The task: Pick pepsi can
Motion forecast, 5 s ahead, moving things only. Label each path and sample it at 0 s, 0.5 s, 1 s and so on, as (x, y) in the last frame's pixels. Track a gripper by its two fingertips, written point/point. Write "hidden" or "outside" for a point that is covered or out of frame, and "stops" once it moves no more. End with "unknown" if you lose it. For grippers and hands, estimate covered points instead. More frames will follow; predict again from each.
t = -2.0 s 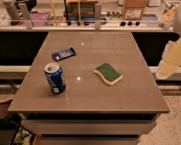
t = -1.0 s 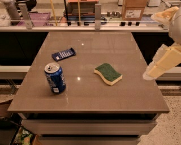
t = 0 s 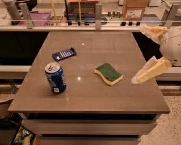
white and yellow robot gripper: (141, 29)/(133, 81) (127, 30)/(122, 81) (114, 32)/(110, 81) (106, 36)/(101, 83) (100, 39)/(94, 84) (97, 40)/(92, 84) (93, 43)/(89, 86) (87, 47)/(82, 89) (80, 49)/(73, 92) (74, 52)/(65, 95) (69, 55)/(57, 97)

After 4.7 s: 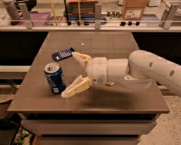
blue Pepsi can: (55, 78) (55, 78) (55, 78) (54, 79) (51, 82) (51, 80) (53, 78) (57, 69) (62, 60) (63, 54) (62, 48)
white and yellow robot gripper: (73, 53)/(62, 95) (67, 56)/(54, 97) (60, 57)/(45, 98) (54, 61)/(43, 91) (49, 67)/(42, 84) (48, 65)/(42, 83) (49, 63)/(44, 81) (53, 54)/(49, 73) (57, 45)/(55, 65) (57, 39)/(56, 60) (56, 32)/(55, 56)

